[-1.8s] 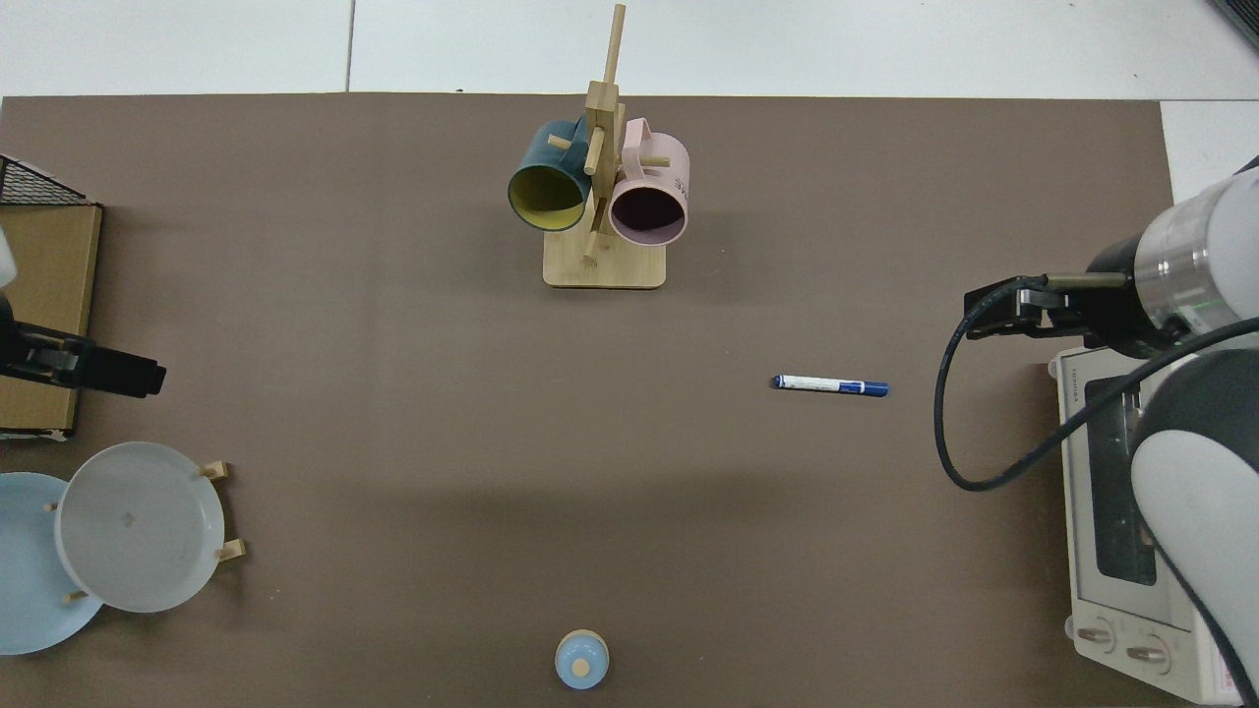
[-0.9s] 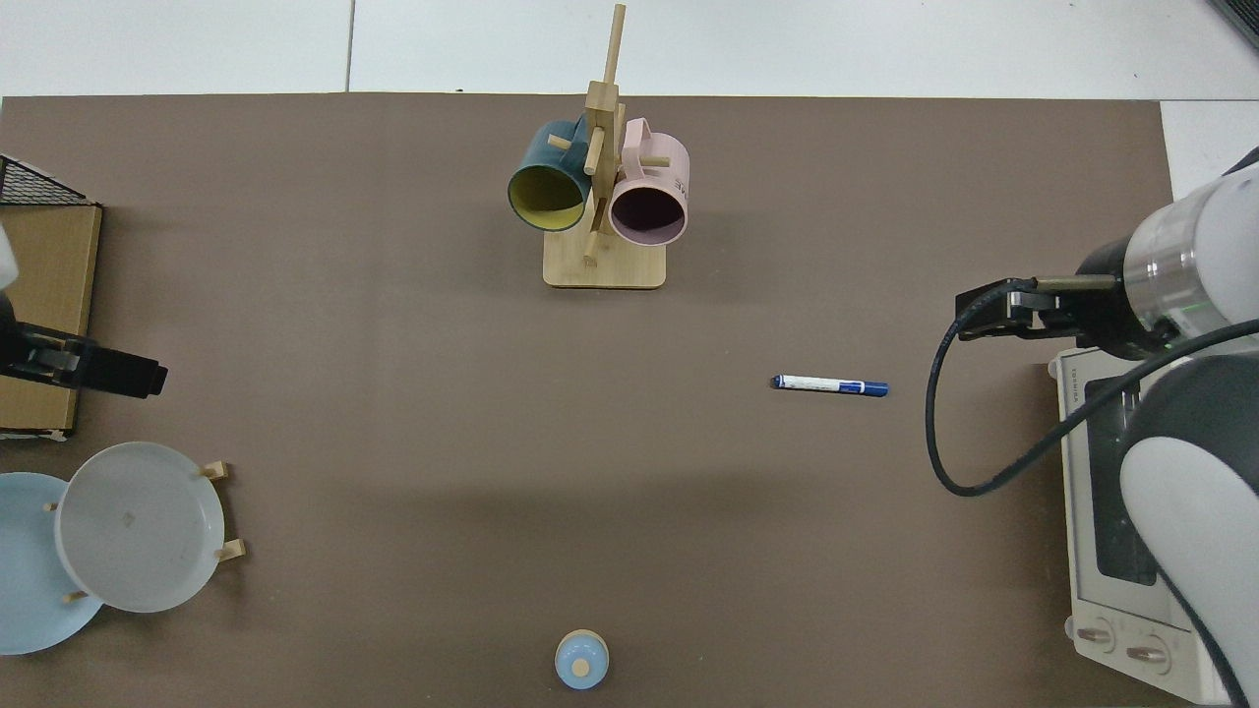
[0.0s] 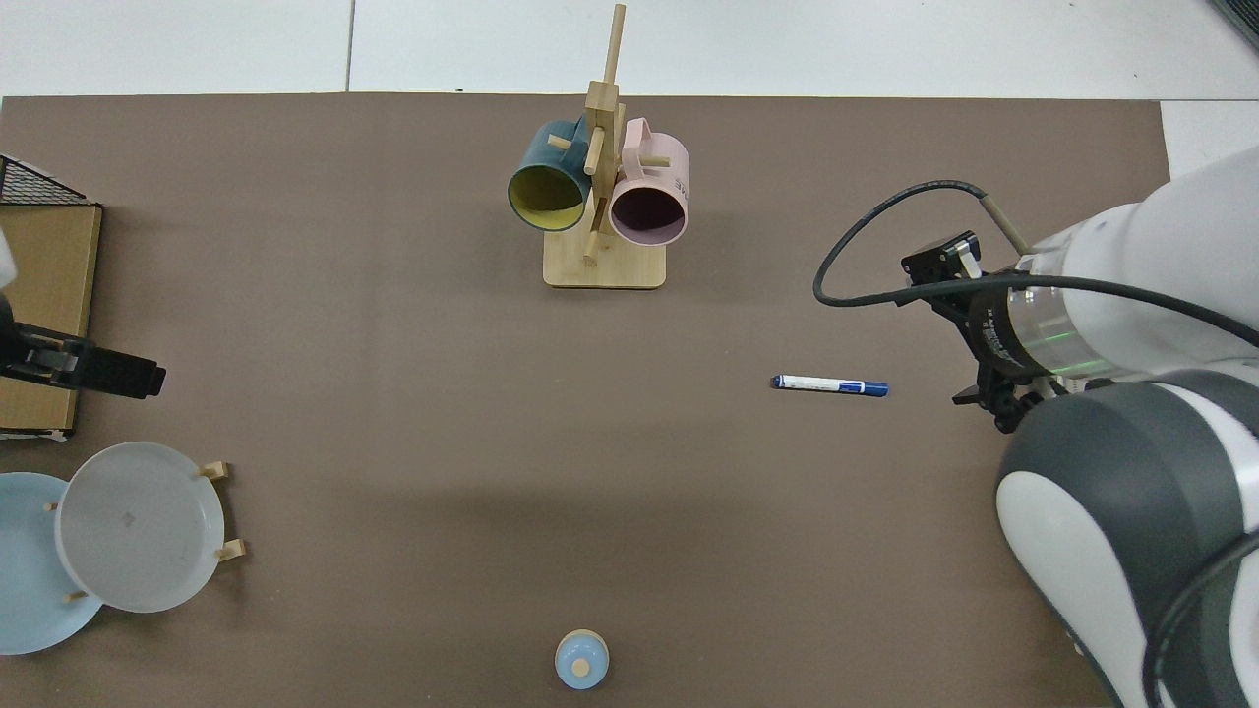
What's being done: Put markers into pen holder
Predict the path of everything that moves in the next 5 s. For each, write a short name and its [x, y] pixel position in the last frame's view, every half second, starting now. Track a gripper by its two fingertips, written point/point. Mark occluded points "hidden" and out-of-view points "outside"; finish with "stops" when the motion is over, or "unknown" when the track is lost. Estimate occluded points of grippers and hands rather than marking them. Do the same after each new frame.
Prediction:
blue and white marker: [830, 385] [830, 385] [830, 385] [830, 385] [830, 385] [835, 391] [849, 390] [837, 411] [732, 460] [633, 492] [584, 491]
robot's left gripper: [152, 383]/[46, 359] [149, 389]/[43, 366] [149, 392]/[43, 369] [150, 393]/[44, 370] [152, 397]/[47, 374] [152, 398]/[47, 375] [155, 398]/[50, 375] [162, 398]/[57, 374] [229, 416]/[140, 360] [315, 441]/[272, 348] [438, 495]/[411, 401]
robot's right gripper: [957, 394]/[905, 304] [891, 405]/[873, 321] [860, 426]/[849, 353] [847, 425]/[844, 359] [843, 421]/[841, 371] [844, 401]/[844, 389] [855, 398]/[854, 385] [859, 413]/[856, 398] [749, 471]/[747, 454] [652, 503]/[649, 485] [588, 495]/[587, 477]

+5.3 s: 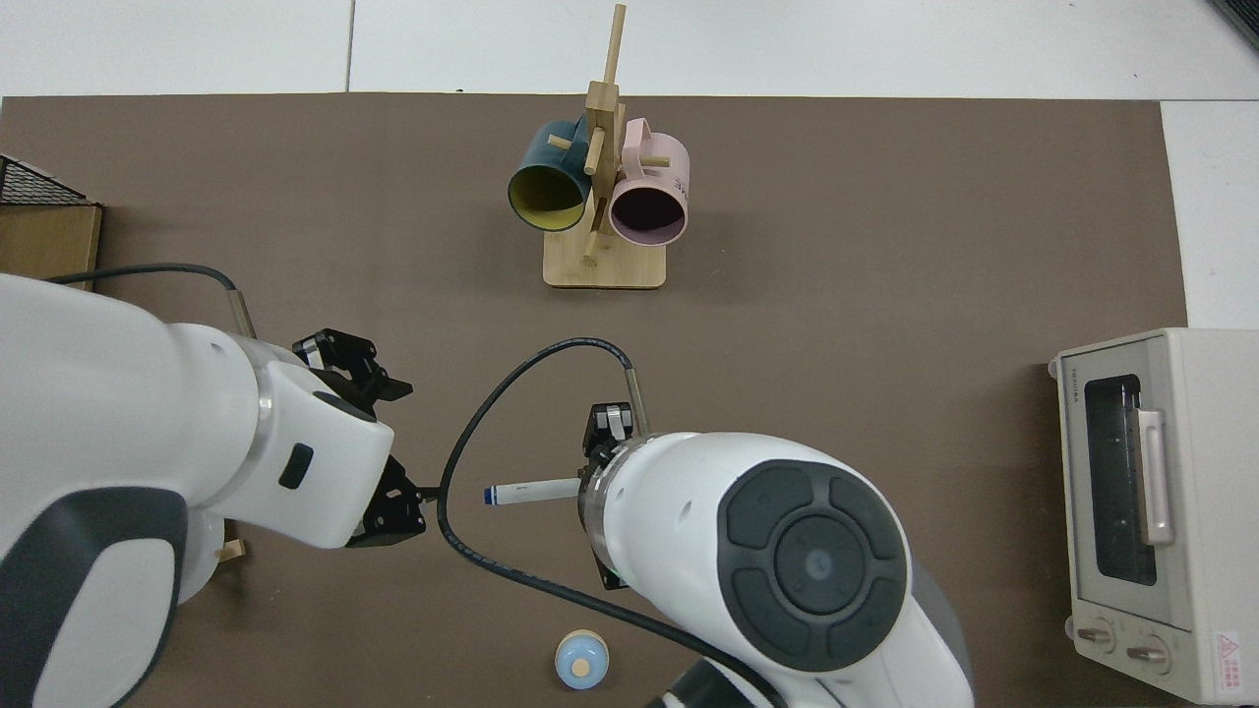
blue and white marker: [570, 488] [557, 482] [549, 478] [547, 474] [544, 469] [538, 463] [516, 453] [465, 430] [362, 404] [176, 363] [8, 321]
robot's left gripper: [492, 506]/[471, 422] [521, 499]/[508, 439] [524, 499]/[514, 451] [523, 496]/[515, 456] [518, 479]/[514, 459] [520, 480]/[516, 459] [515, 476]/[509, 456] [460, 454]/[452, 436] [276, 415]/[267, 397] [36, 365]/[26, 344] outside
robot's right gripper: [570, 487]/[569, 469] [551, 494]/[550, 476] [552, 490]/[551, 472] [550, 475]/[550, 457] [549, 475]/[549, 457] [553, 474]/[552, 449] [635, 494]/[606, 403] [790, 479]/[714, 414] [921, 417]/[828, 387] [1004, 382]/[907, 373] [1028, 366]/[928, 367]

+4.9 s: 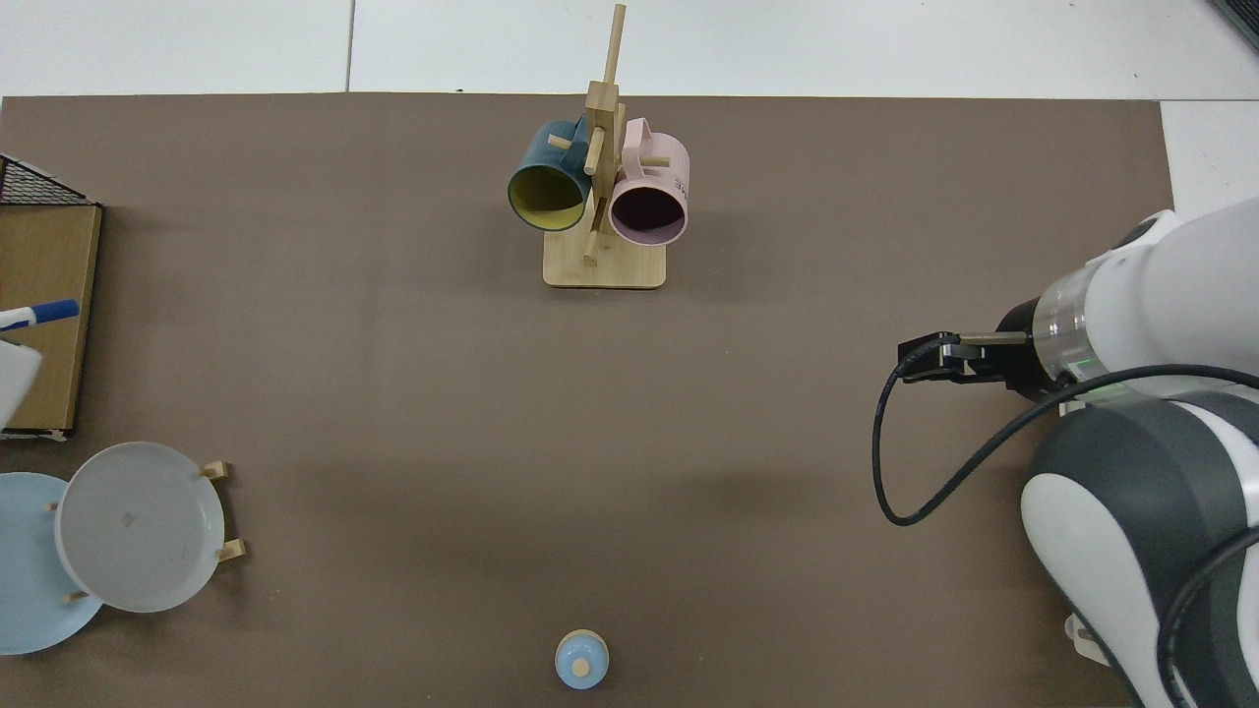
robot's right gripper: [1019, 369]/[920, 368] [1072, 340]/[966, 342] [1074, 333]/[968, 335] [1089, 329]/[983, 327] stops

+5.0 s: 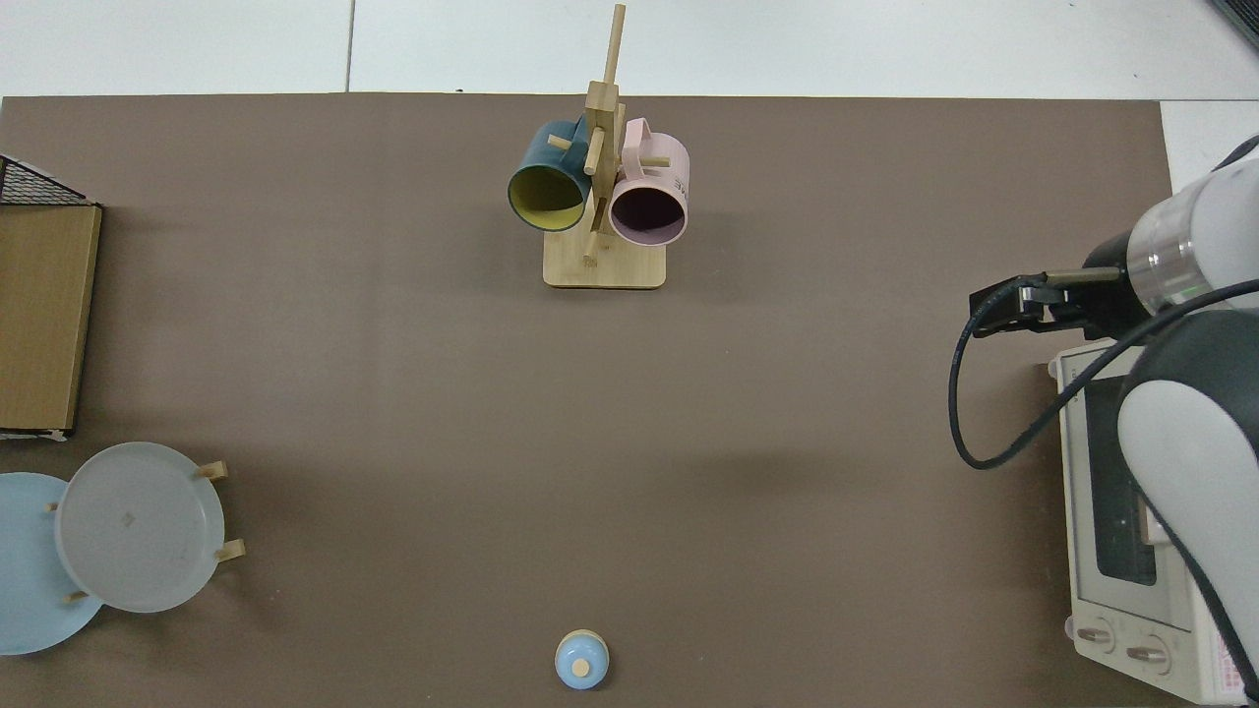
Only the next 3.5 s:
robot's left gripper: outside outside outside outside outside [114, 411]/[14, 372] [167, 386]/[60, 356] [179, 380]/[70, 348]

